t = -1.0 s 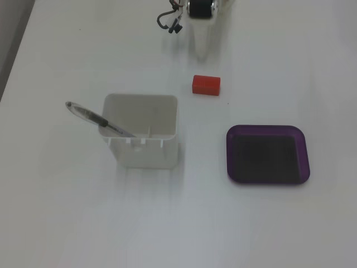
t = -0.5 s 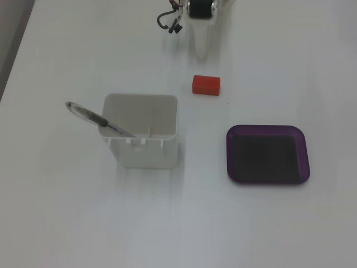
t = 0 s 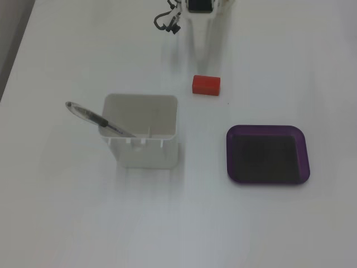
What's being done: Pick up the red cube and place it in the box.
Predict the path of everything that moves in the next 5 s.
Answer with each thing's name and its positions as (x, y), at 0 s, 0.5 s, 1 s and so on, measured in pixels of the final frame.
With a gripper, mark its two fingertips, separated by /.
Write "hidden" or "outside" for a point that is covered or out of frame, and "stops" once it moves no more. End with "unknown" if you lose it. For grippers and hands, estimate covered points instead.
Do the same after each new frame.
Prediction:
red cube: (206, 85) (206, 85) (206, 85) (206, 85) (207, 81) (228, 74) (263, 66) (289, 70) (274, 118) (264, 128) (262, 134)
gripper: (199, 53)/(199, 53) (202, 46)/(199, 56) (212, 58)/(210, 87) (212, 65)/(209, 93) (211, 72)/(210, 83) (212, 63)/(212, 67) (260, 39)/(262, 43) (308, 66)/(310, 69) (278, 117)/(278, 121) (268, 124)/(268, 128) (269, 129)/(269, 132)

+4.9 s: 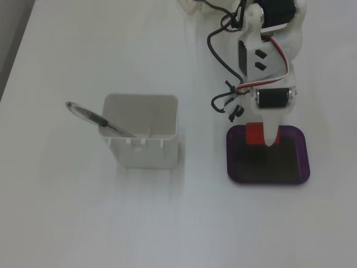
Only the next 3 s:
gripper: (270, 128)/(271, 131) (266, 129)/(267, 133) (266, 130)/(267, 141) (275, 123)/(277, 140) (280, 76)/(284, 92) (231, 29)/(229, 43) (217, 46)/(215, 55)

